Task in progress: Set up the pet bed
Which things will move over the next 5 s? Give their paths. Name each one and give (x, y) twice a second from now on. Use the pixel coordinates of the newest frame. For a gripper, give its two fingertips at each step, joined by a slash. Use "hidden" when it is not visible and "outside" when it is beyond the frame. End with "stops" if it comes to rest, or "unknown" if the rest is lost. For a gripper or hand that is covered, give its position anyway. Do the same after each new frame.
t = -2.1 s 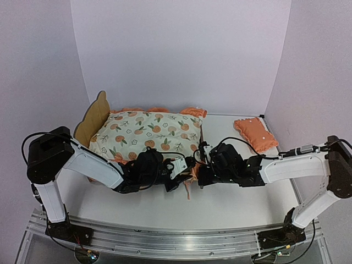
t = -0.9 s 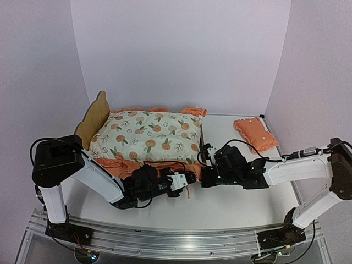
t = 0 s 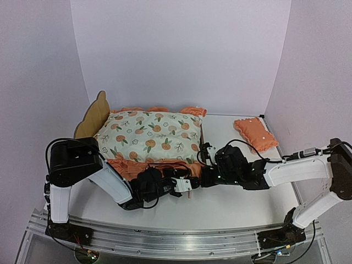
orange-print ruffled mattress: (151, 140) (150, 140) (149, 139) (148, 138) (147, 138) (145, 137) stops
robot's left gripper: (191, 170)/(193, 175) (192, 170)/(192, 170) (188, 166)/(188, 166) (185, 173)/(185, 173) (185, 174)/(185, 174) (176, 175)/(178, 181) (168, 175)/(169, 177) (173, 173)/(174, 175) (177, 172)/(178, 176) stops
robot's right gripper: (196, 175)/(196, 175) (196, 174)/(196, 174) (195, 177)/(195, 177) (187, 173)/(187, 173) (184, 175)/(184, 175) (182, 174)/(182, 174) (181, 175)/(181, 175) (180, 174)/(180, 174) (179, 174)/(179, 174) (179, 174)/(179, 174) (182, 183)/(188, 182)

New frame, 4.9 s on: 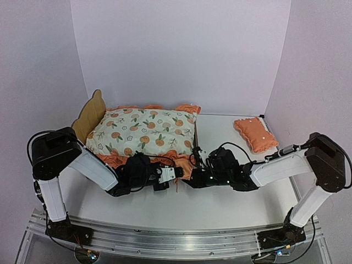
orange-print ruffled mattress: (144, 137) (144, 137) (144, 137) (144, 139) (144, 141) (144, 143) stops
robot's left gripper: (178, 173)/(178, 173) (177, 173)/(177, 173) (177, 173)/(177, 173) (173, 174)/(173, 174) (168, 187)/(168, 187) (166, 194)/(166, 194) (168, 197)/(167, 201) (165, 200)/(161, 209) (160, 190)/(158, 203) (145, 151)/(149, 165) (123, 135)/(129, 147)
robot's right gripper: (183, 179)/(187, 178) (176, 191)/(186, 188) (180, 188)/(180, 188) (200, 172)/(200, 172) (212, 168)/(212, 168) (208, 168)/(208, 168) (207, 172)/(207, 172) (204, 197)/(206, 196) (203, 197)/(212, 197) (195, 145)/(207, 145) (198, 145)/(207, 146)

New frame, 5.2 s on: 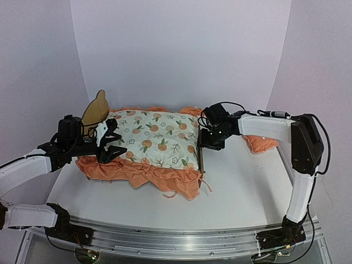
orange-print ruffled mattress: (145, 145) (170, 147) (172, 146) stops
wooden pet bed frame: (139, 142) (163, 144) stops
robot's left gripper: (121, 137)/(126, 150) (122, 146)/(125, 161) (119, 159)/(119, 176) (115, 161)/(116, 177) (113, 158)/(115, 175) (113, 159)/(115, 175) (122, 162)/(122, 180) (124, 160)/(124, 167) (126, 158)/(126, 158) (127, 153)/(127, 153) (127, 152)/(127, 152)
robot's right gripper: (200, 145)/(209, 147) (220, 143)/(230, 144) (221, 125)/(233, 125) (146, 161)/(155, 152) (134, 164)/(139, 159) (139, 164)/(139, 164) (143, 141)/(143, 141) (147, 143)/(147, 143) (147, 145)/(151, 143) (143, 175)/(151, 167) (135, 192)/(144, 184)

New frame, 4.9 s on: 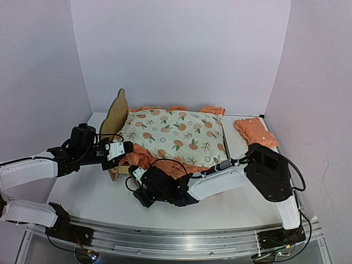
robot's left gripper: (127, 152)/(127, 152) (128, 152)/(128, 152) (130, 155)/(130, 155) (131, 152)/(131, 153) (131, 152)/(131, 152) (130, 150)/(132, 161) (126, 165)/(126, 179) (127, 178)/(123, 188) (128, 170)/(125, 178) (128, 160)/(128, 160) (127, 148)/(127, 160)
robot's right gripper: (135, 193)/(143, 186) (137, 185)/(140, 182) (134, 192)/(139, 187) (123, 181)/(129, 178) (127, 176)/(130, 175) (129, 184)/(129, 184) (130, 187)/(130, 187) (130, 188)/(130, 188) (128, 186)/(128, 186) stops

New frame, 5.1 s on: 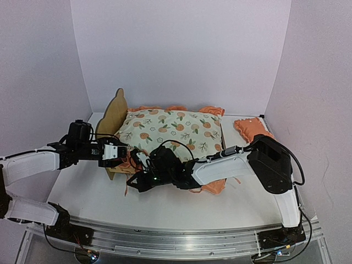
robot's left gripper: (126, 145)/(126, 161) (123, 158)/(117, 178) (124, 199)/(116, 212) (124, 174)/(124, 189) (126, 163)/(126, 176) (130, 164)/(129, 171) (130, 166)/(130, 166) (130, 163)/(130, 163) (129, 163)/(129, 163) (129, 165)/(129, 165) (133, 152)/(133, 152)
robot's right gripper: (129, 183)/(129, 183) (132, 178)/(132, 178) (133, 177)/(133, 177) (133, 177)/(133, 177) (132, 178)/(133, 178) (131, 180)/(131, 180) (130, 178)/(134, 178) (121, 196)/(131, 191) (126, 192)/(130, 189) (144, 193)/(144, 193) (153, 188)/(153, 188)

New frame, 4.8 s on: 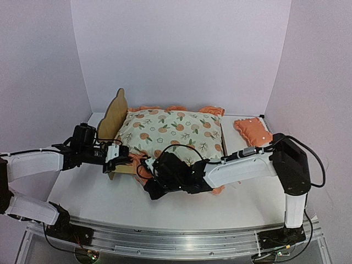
robot's left gripper: (132, 161)/(132, 161) (132, 161)/(132, 161) (135, 189)/(135, 189) (140, 185)/(137, 192) (140, 182)/(137, 194) (142, 187)/(139, 197) (138, 195)/(138, 195) (138, 195)/(138, 195) (135, 195)/(135, 195) (127, 198)/(122, 208) (129, 174)/(131, 179)
robot's right gripper: (146, 188)/(146, 188) (155, 195)/(155, 195) (148, 194)/(148, 194) (144, 194)/(144, 194) (140, 195)/(141, 195) (137, 194)/(137, 194) (141, 198)/(147, 196) (139, 206)/(145, 200) (143, 199)/(143, 199) (143, 192)/(143, 192) (142, 191)/(142, 191)

